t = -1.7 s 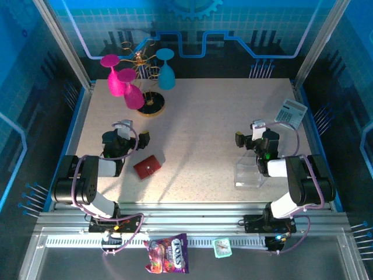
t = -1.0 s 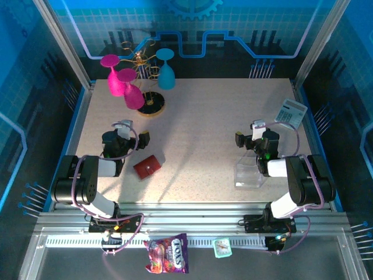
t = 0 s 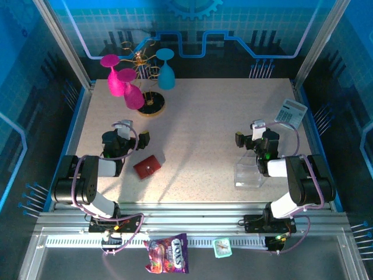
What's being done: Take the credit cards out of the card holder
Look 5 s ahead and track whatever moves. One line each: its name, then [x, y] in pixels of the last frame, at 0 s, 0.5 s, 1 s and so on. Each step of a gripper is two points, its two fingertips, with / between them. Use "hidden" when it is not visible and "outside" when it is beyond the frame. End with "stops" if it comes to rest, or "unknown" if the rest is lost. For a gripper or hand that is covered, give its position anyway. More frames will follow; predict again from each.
clear plastic card stand: [248, 173] [248, 173] [248, 173] [248, 173] [248, 173] [248, 173] [248, 173] [247, 173] [244, 170] [236, 162] [227, 153]
robot's left gripper: [129, 128]/[147, 131] [122, 129]/[141, 130] [118, 124]/[138, 123] [114, 119]/[134, 114] [119, 117]/[139, 115] [119, 121]/[139, 119] stops
robot's right gripper: [239, 132]/[258, 129] [242, 129]/[262, 126] [242, 127]/[263, 125] [243, 132]/[261, 134] [253, 146]/[265, 151] [256, 155]/[263, 158] [256, 161]/[262, 163] [257, 163]/[260, 164] [257, 163]/[259, 164] [257, 163]/[257, 163] [241, 140]/[241, 140]

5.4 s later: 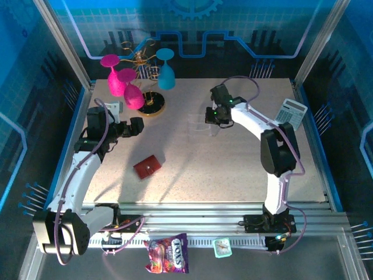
red card holder: [147, 167] [147, 167] [147, 167] [147, 167] [147, 167] [150, 169] [153, 172] [152, 171] [153, 172] [154, 172] [165, 170]
robot's left gripper: [121, 122]/[140, 121] [121, 122]/[140, 121] [122, 125]/[142, 123] [136, 147]/[154, 144] [139, 158]/[157, 156] [143, 165]/[162, 163] [146, 171]/[166, 169] [144, 171]/[163, 170] [142, 171]/[162, 170] [144, 172]/[163, 172] [152, 171]/[167, 170]
robot's right gripper: [210, 120]/[210, 120] [209, 122]/[210, 122] [208, 121]/[211, 122] [208, 116]/[212, 117] [208, 120]/[212, 121] [209, 122]/[215, 122] [210, 122]/[216, 123] stops

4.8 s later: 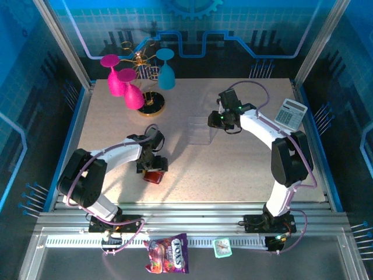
red card holder: [155, 171] [181, 167] [188, 170] [190, 170] [192, 170] stops
robot's left gripper: [147, 171]/[163, 171] [172, 166]/[187, 165] [180, 168]/[198, 167] [184, 170]/[201, 168] [179, 168]/[193, 162] [184, 164]/[189, 160] [186, 163]/[187, 161] [184, 166]/[185, 165] [179, 167]/[180, 166] [180, 167]/[180, 165] [186, 169]/[187, 168]
robot's right gripper: [210, 123]/[216, 124] [212, 126]/[218, 127] [217, 126]/[222, 127] [214, 131]/[220, 132] [207, 146]/[214, 147] [197, 162]/[204, 161] [197, 165]/[204, 164] [193, 167]/[199, 166] [192, 169]/[198, 168] [195, 169]/[196, 169] [194, 169]/[195, 169]

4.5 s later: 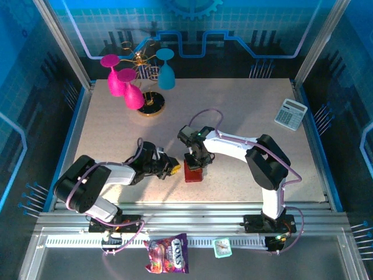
red card holder: [194, 170] [194, 170] [195, 169] [197, 167] [189, 167] [187, 167] [187, 167] [184, 166] stops
robot's left gripper: [180, 167]/[180, 165] [186, 169]/[187, 168] [187, 170]/[188, 169] [184, 172]/[184, 170] [188, 162]/[189, 161] [186, 169]/[187, 169] [186, 169]/[187, 169] [182, 161]/[184, 158] [172, 152]/[175, 149] [172, 153]/[174, 150] [181, 160]/[183, 157]
robot's right gripper: [195, 169]/[196, 169] [194, 169]/[195, 169] [196, 167]/[196, 167] [200, 164]/[200, 164] [191, 164]/[191, 164] [190, 165]/[190, 165] [191, 164]/[192, 164] [192, 162]/[193, 162] [189, 152]/[190, 152] [186, 151]/[187, 151] [189, 153]/[190, 153]

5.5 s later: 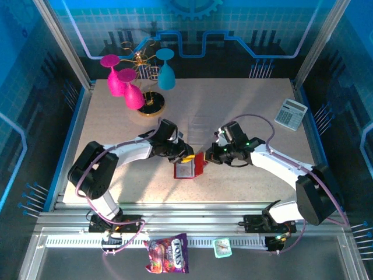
robot's left gripper: [191, 159]/[194, 156] [198, 160]/[201, 158] [200, 160]/[202, 158] [198, 158]/[200, 156] [192, 149]/[194, 147] [177, 155]/[179, 152] [176, 154]/[179, 151] [185, 161]/[188, 158] [185, 163]/[188, 161] stops
robot's right gripper: [205, 158]/[205, 158] [210, 163]/[217, 165] [202, 147]/[205, 148] [199, 163]/[202, 165] [205, 164]/[210, 165] [203, 165]/[206, 166] [207, 170]/[207, 170] [209, 170]/[209, 170] [208, 169]/[209, 170] [207, 168]/[212, 171] [208, 160]/[212, 162]

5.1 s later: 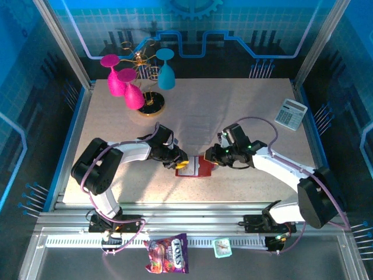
robot's right gripper: [205, 158]/[210, 160] [195, 161]/[198, 163] [200, 166]/[203, 167] [201, 167]/[204, 167] [196, 161]/[199, 162] [192, 160]/[196, 161] [191, 162]/[194, 164] [191, 163]/[195, 165] [192, 162]/[198, 164] [197, 165]/[200, 166] [197, 164]/[200, 166]

